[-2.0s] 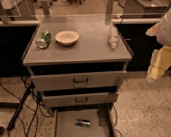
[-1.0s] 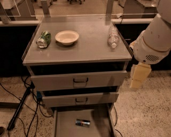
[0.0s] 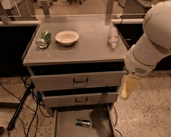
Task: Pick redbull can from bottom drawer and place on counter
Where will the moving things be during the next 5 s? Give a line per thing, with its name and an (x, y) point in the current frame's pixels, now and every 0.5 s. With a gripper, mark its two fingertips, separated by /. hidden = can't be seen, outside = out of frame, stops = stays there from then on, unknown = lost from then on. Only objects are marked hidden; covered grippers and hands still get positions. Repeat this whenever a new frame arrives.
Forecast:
robot gripper: (124, 98)/(125, 56) (117, 103)/(118, 61) (113, 107)/(114, 66) (104, 114)/(108, 78) (100, 118)/(104, 84) (98, 120)/(101, 87) (95, 121)/(97, 91) (90, 126)/(93, 97) (87, 128)/(90, 102) (86, 129)/(89, 104) (85, 130)/(88, 106)

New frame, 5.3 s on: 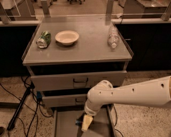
robot gripper: (84, 131)/(87, 107) (84, 133)/(87, 110) (85, 136)/(88, 113) (82, 136)/(86, 116) (80, 136)/(85, 117) (80, 136)/(85, 116) (80, 135)/(85, 116) (81, 134)/(86, 115) (80, 135)/(85, 116) (79, 136)/(84, 117) (79, 136)/(84, 118)

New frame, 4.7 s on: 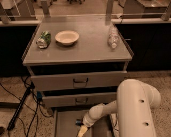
blue and silver Red Bull can: (83, 123) (83, 123) (83, 123) (83, 123) (83, 123) (83, 123) (83, 123) (83, 123) (83, 123) (81, 126) (81, 127)
robot gripper: (79, 136)/(84, 118) (79, 136)/(84, 118) (79, 136)/(84, 117) (79, 136)/(84, 117) (79, 134)/(84, 116) (79, 132)/(83, 115) (79, 133)/(84, 116) (79, 134)/(84, 117) (79, 132)/(83, 119) (80, 129)/(82, 122) (80, 128)/(83, 123)

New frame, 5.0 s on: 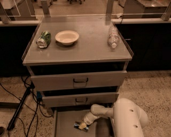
blue and silver Red Bull can: (81, 127) (82, 126) (82, 126) (84, 126) (84, 126) (86, 123) (88, 120) (89, 119) (91, 117) (93, 116) (94, 115)
robot gripper: (80, 128)/(83, 123) (81, 128)/(83, 123) (81, 127)/(83, 122) (83, 128)/(85, 123) (83, 128)/(85, 122) (85, 125)/(88, 119) (87, 123)/(89, 116) (87, 121)/(90, 115) (89, 119)/(91, 112) (90, 118)/(93, 110) (91, 117)/(94, 109)

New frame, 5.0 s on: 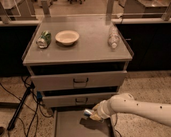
blue and silver Red Bull can: (94, 115) (96, 110) (98, 105) (101, 102) (103, 98) (104, 96) (106, 90) (109, 85) (111, 81) (112, 73) (112, 67)
robot gripper: (91, 117)/(94, 109) (93, 112)/(96, 103) (95, 108)/(98, 99) (97, 104)/(101, 95) (99, 100)/(103, 92) (99, 98)/(104, 89) (102, 93)/(106, 83) (105, 87)/(109, 77) (106, 84)/(111, 74) (107, 76)/(112, 65) (108, 69)/(112, 58)

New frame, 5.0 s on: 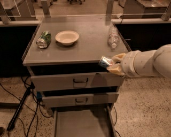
blue and silver Red Bull can: (112, 67) (107, 55) (107, 49) (103, 42) (99, 40) (97, 39) (94, 37) (92, 38) (91, 40) (91, 41) (90, 43)
robot gripper: (108, 69)/(112, 58) (103, 57)/(107, 46) (102, 51)/(107, 41) (98, 44)/(102, 34) (94, 43)/(98, 33) (92, 41)/(96, 31) (90, 38)/(93, 30) (88, 40)/(92, 31) (88, 41)/(91, 33) (87, 43)/(90, 35) (86, 44)/(89, 37)

